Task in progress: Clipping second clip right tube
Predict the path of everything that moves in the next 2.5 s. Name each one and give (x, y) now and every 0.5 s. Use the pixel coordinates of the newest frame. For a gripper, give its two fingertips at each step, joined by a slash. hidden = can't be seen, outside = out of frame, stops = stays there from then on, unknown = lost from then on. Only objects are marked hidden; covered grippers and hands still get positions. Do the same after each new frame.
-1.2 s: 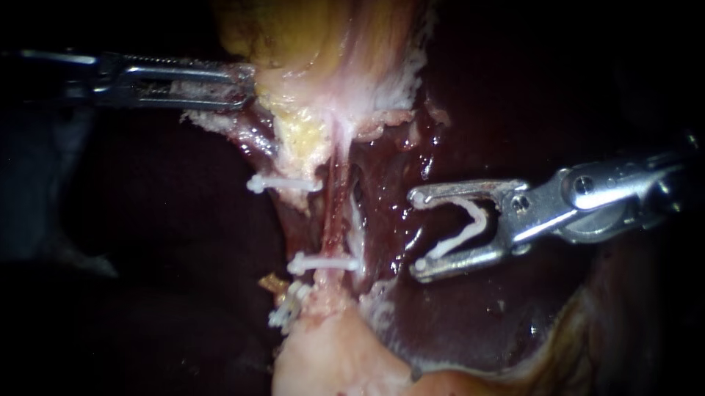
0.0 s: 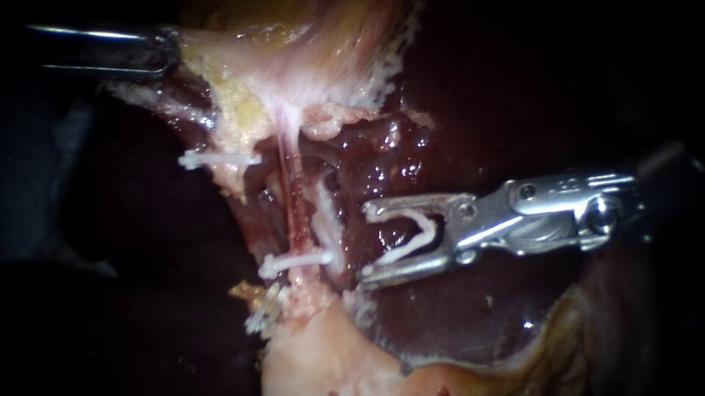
white surgical clip: (404, 234) (360, 238) (315, 241) (291, 259) (286, 273) (282, 273)
right gripper: (365, 211)/(360, 279) (322, 217)/(316, 282) (279, 222)/(272, 284) (253, 240)/(247, 300) (245, 253)/(241, 314) (240, 264)/(237, 299)

